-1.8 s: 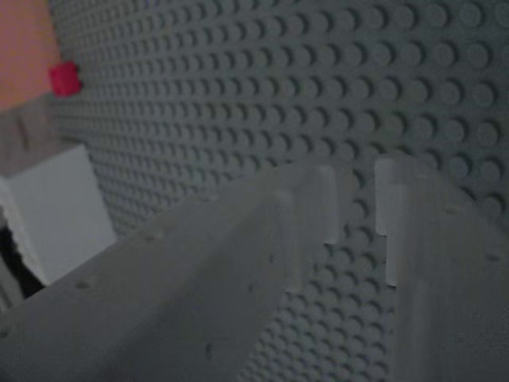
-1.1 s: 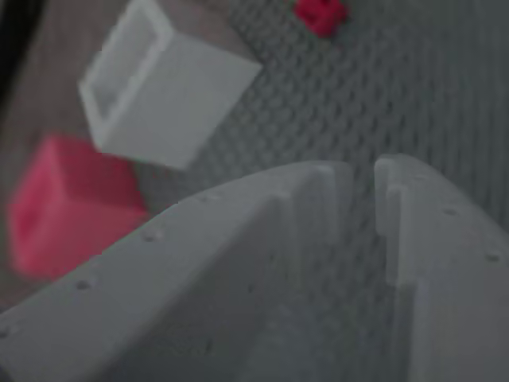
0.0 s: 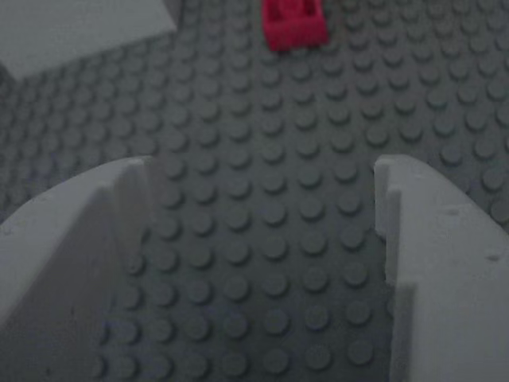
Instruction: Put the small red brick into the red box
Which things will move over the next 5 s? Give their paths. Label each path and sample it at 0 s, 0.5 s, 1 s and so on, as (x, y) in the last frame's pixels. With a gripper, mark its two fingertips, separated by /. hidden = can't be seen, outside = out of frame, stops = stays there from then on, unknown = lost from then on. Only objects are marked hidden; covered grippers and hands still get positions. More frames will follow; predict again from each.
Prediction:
small red brick: (294, 17) (247, 94) (246, 145) (258, 177) (272, 189) (285, 202) (303, 211) (317, 209) (318, 197) (318, 186) (319, 179)
white robot gripper: (151, 162)/(383, 161) (123, 164)/(383, 161) (108, 165)/(383, 161) (103, 165)/(383, 161) (108, 165)/(383, 161) (114, 164)/(383, 161) (169, 163)/(383, 161) (246, 162)/(383, 161) (250, 162)/(383, 161) (254, 162)/(383, 161) (256, 162)/(383, 161)

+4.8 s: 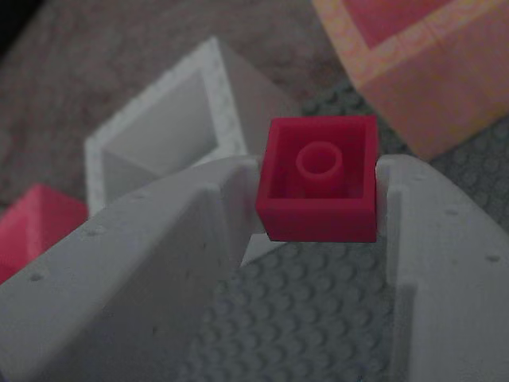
white robot gripper: (256, 162)/(383, 161) (256, 162)/(383, 161) (256, 162)/(383, 161) (256, 162)/(383, 161) (233, 162)/(383, 161) (210, 161)/(383, 161) (243, 163)/(383, 161) (315, 166)/(383, 161) (344, 167)/(383, 161) stops

